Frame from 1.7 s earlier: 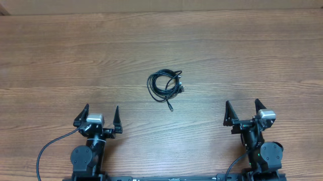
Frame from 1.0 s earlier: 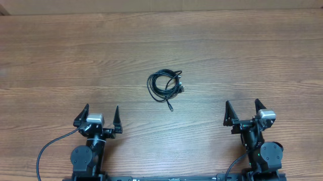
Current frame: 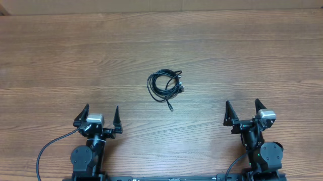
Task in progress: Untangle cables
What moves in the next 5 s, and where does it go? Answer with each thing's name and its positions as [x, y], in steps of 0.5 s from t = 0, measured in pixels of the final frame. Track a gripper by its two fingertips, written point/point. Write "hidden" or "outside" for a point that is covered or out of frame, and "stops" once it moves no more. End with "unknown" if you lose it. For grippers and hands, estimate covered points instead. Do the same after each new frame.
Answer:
black cable with bright silver plug: [165, 86] [165, 86] [165, 86] [165, 86] [165, 86] [165, 86] [165, 87] [166, 88] [168, 89] [172, 87] [177, 84]
black cable with slim plugs: [165, 85] [165, 85] [165, 85] [165, 85] [165, 85] [165, 85] [166, 86] [167, 87] [168, 88] [173, 86] [177, 84]
black cable with wide USB plug: [166, 84] [166, 84] [166, 84] [166, 84] [166, 84] [166, 84] [166, 85] [167, 87] [169, 88] [173, 85] [177, 83]
robot's left gripper: [90, 105]/[117, 107] [90, 107]/[117, 109] [89, 106]/[116, 107] [90, 105]/[117, 105] [98, 78]/[123, 75] [125, 73]/[144, 73] [146, 82]/[161, 83] [152, 88]/[159, 89] [159, 75]/[159, 75] [170, 61]/[170, 61] [177, 60]/[177, 60]
robot's right gripper: [229, 102]/[255, 100] [230, 102]/[255, 103] [235, 97]/[260, 100] [229, 87]/[255, 91] [221, 86]/[246, 89] [220, 86]/[245, 89] [220, 86]/[245, 89] [220, 86]/[245, 89] [215, 77]/[238, 79] [202, 78]/[217, 80] [194, 82]/[205, 86]

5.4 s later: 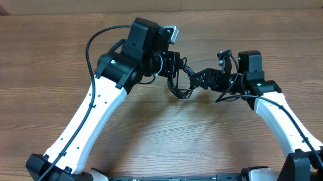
black cable with bright silver plug: [181, 82] [186, 84] [185, 81] [183, 81] [182, 91] [184, 96] [182, 100] [179, 102] [180, 104] [181, 106] [185, 99]
black cable with slim plugs: [181, 82] [186, 83] [186, 81] [184, 80] [183, 89] [186, 94] [184, 99] [180, 101] [182, 103] [183, 105] [188, 98]
black cable with wide USB plug: [181, 81] [186, 83] [185, 80] [183, 80] [182, 90] [184, 96] [181, 100] [178, 101] [178, 102] [178, 104] [181, 96]
robot's left gripper: [182, 63]/[182, 63] [185, 66]/[185, 66] [164, 76]/[164, 76] [153, 80]/[168, 83] [157, 73]/[172, 76] [157, 73]/[178, 76] [164, 83]/[183, 85] [164, 92]/[179, 94] [164, 98]/[178, 100] [173, 103]/[173, 103] [175, 69]/[175, 69]
robot's right gripper: [192, 78]/[201, 80] [194, 82]/[198, 82] [196, 80]/[196, 80] [195, 69]/[195, 69] [189, 71]/[189, 71] [208, 82]/[208, 82] [237, 89]/[255, 96] [236, 88]/[256, 96] [234, 87]/[254, 96] [232, 87]/[253, 96] [190, 75]/[209, 76]

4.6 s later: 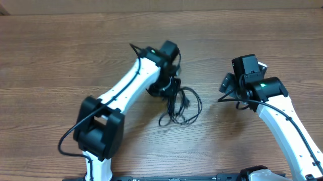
black cable with bright silver plug: [181, 106] [186, 97] [190, 89] [190, 86] [175, 80] [130, 70] [144, 78] [186, 89] stops
black cable with slim plugs: [184, 106] [189, 96] [195, 87] [199, 83] [194, 81] [150, 71] [148, 79] [174, 92] stops
black cable with wide USB plug: [178, 105] [181, 94] [185, 84] [182, 80] [165, 73] [124, 62] [137, 77] [175, 93] stops
robot's left gripper: [172, 99]/[172, 99] [179, 70]/[179, 70] [179, 72]/[179, 72] [154, 74]/[155, 74] [141, 70]/[141, 70] [97, 49]/[97, 49] [131, 44]/[137, 44] [130, 55]/[146, 57] [108, 94]/[124, 93] [96, 103]/[121, 95] [104, 104]/[127, 97]
robot's right gripper: [227, 85]/[251, 95] [188, 73]/[206, 72] [207, 80]/[214, 82] [243, 83]/[245, 84] [254, 87]/[257, 89] [289, 96]/[291, 98] [245, 68]/[254, 75] [232, 76]/[246, 82] [236, 90]/[254, 98] [190, 95]/[212, 88] [167, 103]/[181, 95]

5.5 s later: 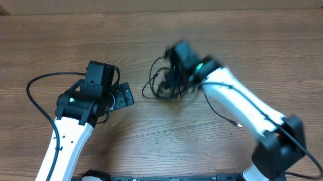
black cable with slim plugs: [171, 85] [172, 56] [190, 63] [193, 65] [195, 66] [202, 63] [214, 65] [220, 76] [215, 88] [202, 90] [199, 93]
black cable with wide USB plug: [169, 87] [155, 71] [163, 78] [167, 79] [169, 80] [155, 72] [143, 68] [136, 74] [119, 81] [124, 83] [124, 84]
robot's left gripper: [104, 102]/[129, 94] [111, 93]/[136, 85] [130, 86]/[150, 81] [161, 84]/[178, 83] [173, 83]/[182, 84] [157, 75]/[157, 75] [130, 41]/[130, 41] [106, 51]/[107, 51] [82, 56]/[82, 56] [105, 66]/[105, 66] [105, 68]/[105, 67]
robot's right gripper: [171, 72]/[171, 72] [195, 13]/[195, 13] outside [238, 2]/[239, 2] [237, 5]/[238, 5] [255, 18]/[255, 18] [317, 32]/[317, 32] outside outside outside [260, 42]/[281, 52]

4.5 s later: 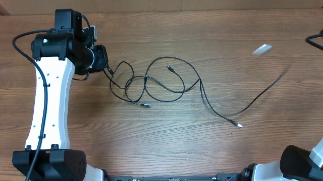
black cable with slim plugs: [202, 90] [199, 93] [198, 95] [196, 91] [204, 76] [253, 66] [299, 80] [292, 77] [281, 80] stops
black cable with wide USB plug: [124, 83] [124, 84] [124, 84] [125, 84] [132, 81] [136, 79] [127, 85] [129, 83] [139, 82] [172, 106] [175, 107]
robot's left gripper: [105, 66]/[105, 66] [105, 68]/[105, 67] [105, 67]/[105, 67] [105, 67]/[105, 67] [105, 69]/[105, 69] [105, 70]/[105, 70] [105, 70]/[105, 70] [106, 68]/[106, 68] [135, 56]/[136, 56] [145, 53]/[150, 55] [111, 74]/[122, 74]
robot's right gripper: outside [260, 42]/[281, 52] [212, 81]/[232, 84] [202, 97]/[203, 97] [256, 44]/[256, 44] outside outside [320, 37]/outside [298, 40]/[322, 61] [257, 38]/[282, 49] [234, 58]/[261, 66]

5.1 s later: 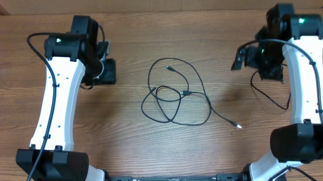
black cable with wide USB plug: [175, 107] [175, 107] [175, 107] [175, 107] [178, 92] [222, 55] [270, 59] [284, 74] stops
robot's left gripper: [103, 83]/[115, 82] [91, 101]/[102, 99] [84, 98]/[100, 94] [84, 98]/[100, 94] [84, 98]/[100, 93] [84, 96]/[101, 92] [86, 93]/[106, 87] [91, 88]/[112, 82] [119, 81]/[138, 77] [142, 79]/[160, 80] [145, 75]/[162, 77]
robot's right gripper: [233, 72]/[260, 79] [199, 86]/[224, 86] [148, 106]/[167, 96] [153, 107]/[160, 104] [168, 91]/[168, 91] [251, 5]/[251, 5] [312, 26]/[313, 26] [269, 41]/[289, 52] [228, 50]/[249, 55] [222, 68]/[246, 74] [227, 84]/[252, 90]

